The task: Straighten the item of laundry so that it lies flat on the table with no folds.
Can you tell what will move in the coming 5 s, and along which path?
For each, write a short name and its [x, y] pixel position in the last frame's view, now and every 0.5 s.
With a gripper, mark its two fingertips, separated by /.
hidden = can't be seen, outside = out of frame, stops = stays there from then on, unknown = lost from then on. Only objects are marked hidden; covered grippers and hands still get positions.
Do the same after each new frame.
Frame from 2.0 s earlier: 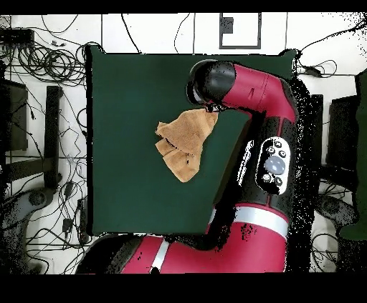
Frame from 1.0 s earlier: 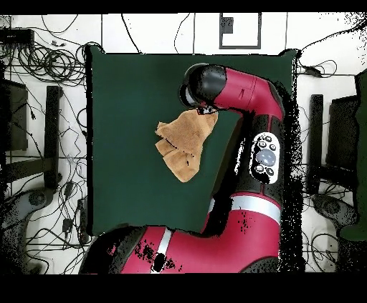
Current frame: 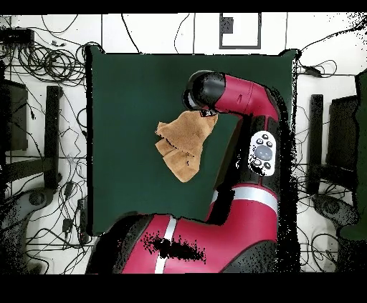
tan towel: [185, 142] [185, 142] [185, 141] [185, 140] [186, 139] [186, 138] [186, 138] [185, 138] [178, 134] [164, 124] [142, 116]
gripper: [208, 99]/[211, 110] [212, 107]/[214, 117] [212, 105]/[214, 115] [212, 103]/[214, 114] [212, 103]/[214, 113] [213, 108]/[213, 108] [213, 108]/[213, 108] [211, 107]/[211, 107] [193, 102]/[193, 102] [172, 98]/[172, 98] [149, 101]/[149, 101]

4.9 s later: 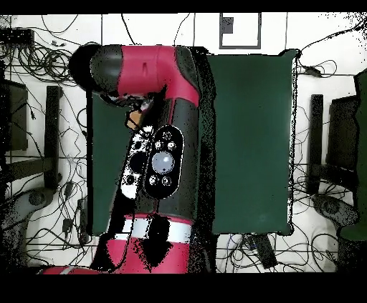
tan towel: [147, 118] [131, 111] [120, 106] [124, 105] [156, 113] [184, 121] [183, 126] [151, 127] [120, 127] [108, 127] [114, 131]
gripper: [155, 100]/[155, 100] [130, 98]/[130, 98] [115, 89]/[115, 89] [118, 87]/[118, 87] [161, 95]/[161, 95] [201, 106]/[201, 106] [192, 110]/[192, 110] [159, 112]/[159, 112] [127, 118]/[127, 118] [117, 127]/[117, 127] [125, 141]/[125, 141]

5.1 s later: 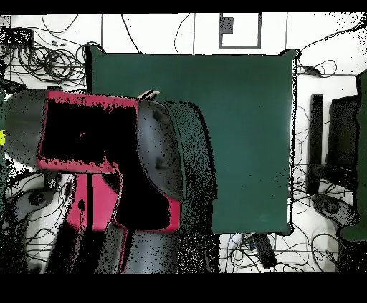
tan towel: [116, 133] [113, 170] [98, 203] [109, 215] [128, 204] [131, 198] [137, 191] [149, 185] [162, 172] [177, 161] [183, 151]
gripper: [126, 145]/[126, 145] [103, 186]/[103, 186] [72, 232]/[72, 232] [85, 258]/[85, 258] [106, 240]/[106, 240] [117, 233]/[117, 233] [122, 228]/[122, 228] [136, 216]/[136, 216] [150, 203]/[150, 203] [172, 182]/[172, 182] [183, 168]/[183, 168]

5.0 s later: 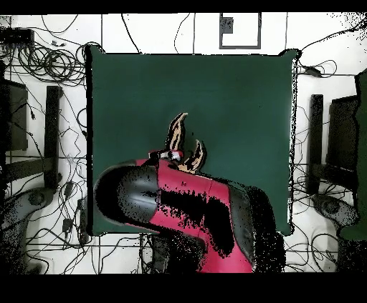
tan towel: [183, 150] [189, 147] [194, 150] [196, 150] [197, 148] [200, 144] [207, 133] [214, 122] [219, 117] stops
gripper: [183, 167]/[183, 167] [195, 162]/[195, 162] [219, 138]/[219, 138] [225, 126]/[225, 126] [224, 120]/[224, 120] [227, 105]/[227, 105] [232, 99]/[232, 99] [247, 82]/[247, 82] [249, 76]/[249, 76] [229, 73]/[236, 78] [211, 71]/[221, 77]

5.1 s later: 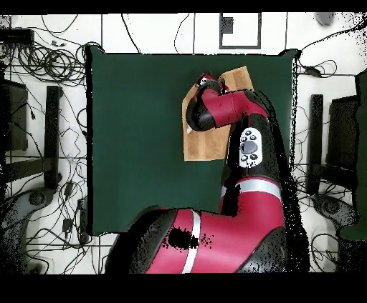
gripper: [213, 71]/[222, 77] [221, 75]/[230, 82] [225, 96]/[232, 105] [227, 93]/[233, 103] [226, 93]/[232, 104] [224, 93]/[230, 103] [224, 92]/[230, 103] [224, 92]/[230, 103] [209, 92]/[215, 103] [186, 97]/[193, 107] [196, 99]/[202, 110]

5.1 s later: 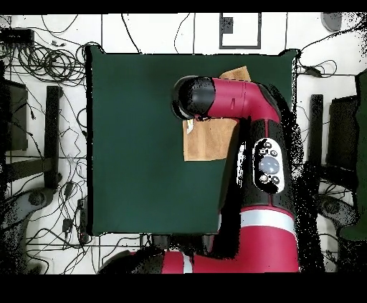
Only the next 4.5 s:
gripper: [199, 100]/[206, 110] [206, 99]/[212, 109] [211, 100]/[217, 110] [217, 101]/[224, 112] [228, 103]/[233, 114] [228, 102]/[234, 113] [224, 102]/[230, 113] [219, 101]/[225, 111] [211, 100]/[218, 110] [211, 100]/[217, 111]

